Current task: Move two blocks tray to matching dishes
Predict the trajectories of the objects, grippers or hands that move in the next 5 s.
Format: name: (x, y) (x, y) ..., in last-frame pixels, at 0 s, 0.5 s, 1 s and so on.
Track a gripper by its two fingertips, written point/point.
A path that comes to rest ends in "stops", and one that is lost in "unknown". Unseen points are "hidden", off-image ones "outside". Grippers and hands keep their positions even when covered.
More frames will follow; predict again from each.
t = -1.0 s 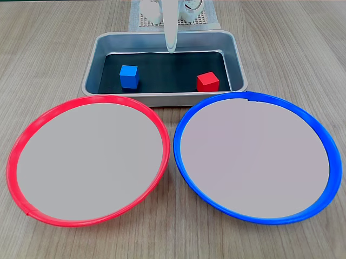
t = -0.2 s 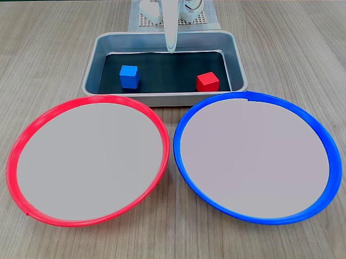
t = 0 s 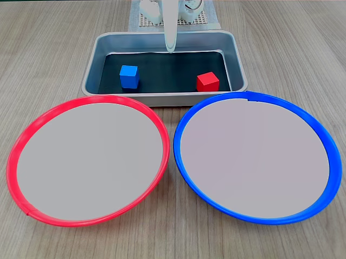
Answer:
blue cube: (129, 77) (129, 77) (130, 76) (142, 59) (197, 126) (240, 179) stops
red cube: (208, 83) (208, 83) (208, 83) (208, 83) (208, 83) (208, 83) (208, 83) (207, 80) (204, 65) (140, 112) (98, 156)
white robot gripper: (171, 52)/(170, 48) (127, 42)/(125, 46) (130, 68)/(124, 82) (143, 54)/(138, 64) (191, 74)/(197, 80) (220, 83)/(236, 85) (185, 59)/(209, 57) (191, 79)/(219, 71) (191, 68)/(216, 61) (126, 113)/(155, 114) (95, 118)/(116, 120)

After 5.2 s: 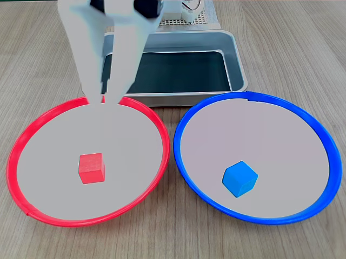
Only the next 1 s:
white robot gripper: (96, 105)/(110, 106) (174, 41)/(174, 39) (168, 51)/(166, 47)

